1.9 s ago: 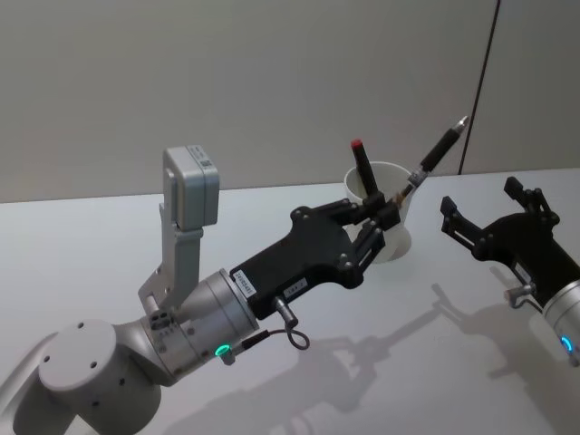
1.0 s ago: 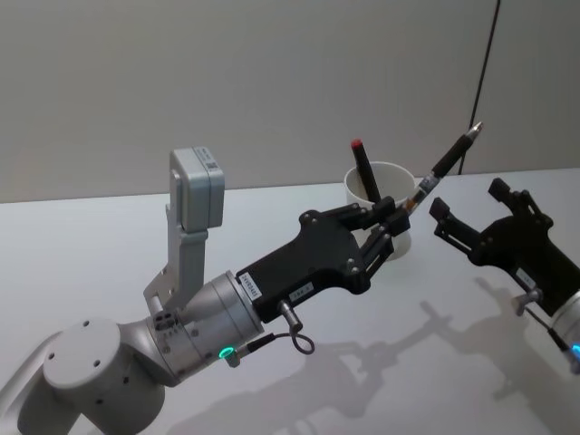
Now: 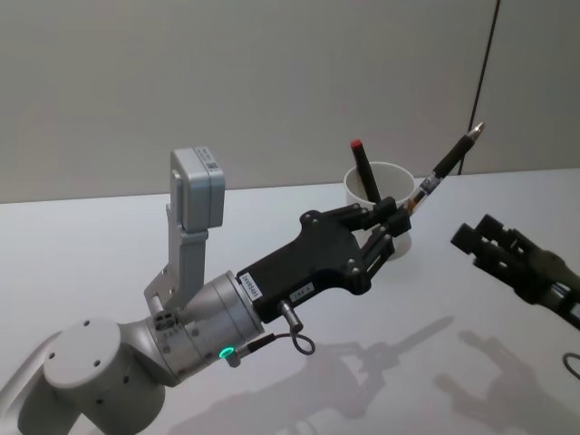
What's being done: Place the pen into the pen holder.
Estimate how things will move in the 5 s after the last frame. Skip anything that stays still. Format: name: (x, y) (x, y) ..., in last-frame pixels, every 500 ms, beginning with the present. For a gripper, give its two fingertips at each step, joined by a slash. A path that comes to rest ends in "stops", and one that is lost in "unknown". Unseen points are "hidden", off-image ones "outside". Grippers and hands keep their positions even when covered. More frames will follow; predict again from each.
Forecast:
robot's right gripper: (460, 232)/(483, 221) (497, 208)/(495, 210) (511, 152)/(498, 165) (503, 132)/(489, 148) (495, 134)/(482, 150) (487, 138)/(479, 155) (477, 136)/(483, 153) (459, 137)/(468, 151) (448, 142)/(456, 155) (440, 143)/(447, 155) (437, 144)/(441, 151)

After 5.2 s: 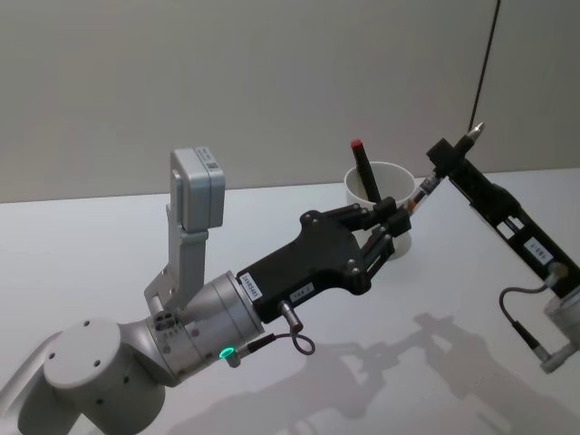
black pen with silver tip: (424, 189) (424, 188) (424, 188) (430, 183) (446, 170) (470, 149) (468, 126) (452, 112) (424, 112) (401, 130) (386, 155)
robot's left gripper: (397, 209)/(406, 217) (397, 209)/(406, 218) (392, 201)/(417, 223) (381, 191)/(429, 235) stops
robot's right gripper: (438, 146)/(441, 151) (441, 150)/(442, 152) (441, 150)/(442, 152) (442, 149)/(443, 151) (461, 132)/(462, 133) (488, 110)/(491, 110) (483, 92)/(489, 91) (457, 77)/(464, 74) (420, 83)/(428, 80) (394, 106)/(401, 102) (382, 121)/(390, 117)

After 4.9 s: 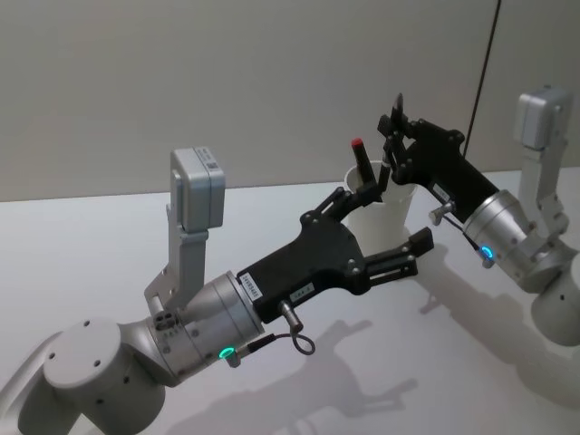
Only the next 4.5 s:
black pen with silver tip: (390, 148) (369, 185) (365, 192) stops
robot's left gripper: (379, 190)/(430, 237) (379, 190)/(430, 237) (379, 190)/(430, 237) (379, 190)/(430, 237) (375, 189)/(426, 234) (334, 181)/(388, 218) (289, 169)/(345, 201) (248, 155)/(305, 185) (241, 153)/(299, 182) (240, 153)/(299, 182)
robot's right gripper: (384, 119)/(391, 116) (369, 128)/(394, 115) (358, 135)/(406, 111) (394, 132)/(447, 110) (412, 139)/(466, 118) (425, 170)/(483, 150) (443, 197)/(504, 177) (446, 201)/(508, 182) stops

